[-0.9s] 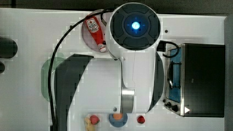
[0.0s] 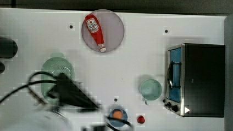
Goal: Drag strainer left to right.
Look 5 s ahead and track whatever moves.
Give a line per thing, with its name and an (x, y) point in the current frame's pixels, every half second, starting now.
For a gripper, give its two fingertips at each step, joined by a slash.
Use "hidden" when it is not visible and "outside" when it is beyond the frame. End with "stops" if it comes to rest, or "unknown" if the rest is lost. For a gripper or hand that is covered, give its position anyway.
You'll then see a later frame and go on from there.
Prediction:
green oval strainer: (58, 80) (58, 80) (58, 80) (58, 80) (58, 80) (58, 80) (64, 80) (76, 80) (89, 80) (102, 80) (112, 80)
robot gripper: (100, 107)/(98, 109) (61, 90)/(59, 92) (43, 80)/(42, 82) (59, 81)/(59, 84) (68, 80)/(68, 83) (71, 78)/(71, 81) (78, 78)/(78, 81) (91, 78)/(91, 81) (104, 78)/(104, 81) (117, 78)/(117, 80) (126, 77)/(126, 80)

